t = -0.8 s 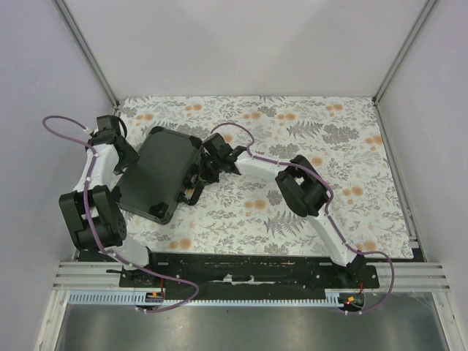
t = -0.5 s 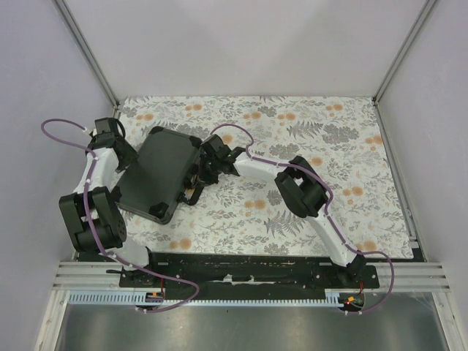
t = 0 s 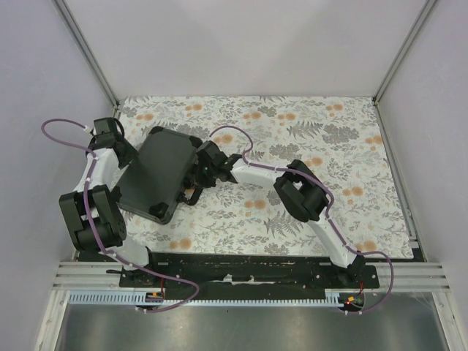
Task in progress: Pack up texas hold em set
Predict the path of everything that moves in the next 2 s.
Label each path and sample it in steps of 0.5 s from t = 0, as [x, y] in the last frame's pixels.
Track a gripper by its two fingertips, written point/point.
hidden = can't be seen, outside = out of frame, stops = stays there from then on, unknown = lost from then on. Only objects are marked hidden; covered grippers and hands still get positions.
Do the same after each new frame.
robot's left gripper: [130, 163]/[137, 157] [129, 161]/[145, 148] [148, 176]/[167, 164] [131, 212]/[151, 199] [118, 221]/[140, 206]
robot's right gripper: [193, 187]/[193, 187] [214, 166]/[230, 166] [287, 168]/[317, 170] [335, 167]/[366, 177] [346, 169]/[375, 179]

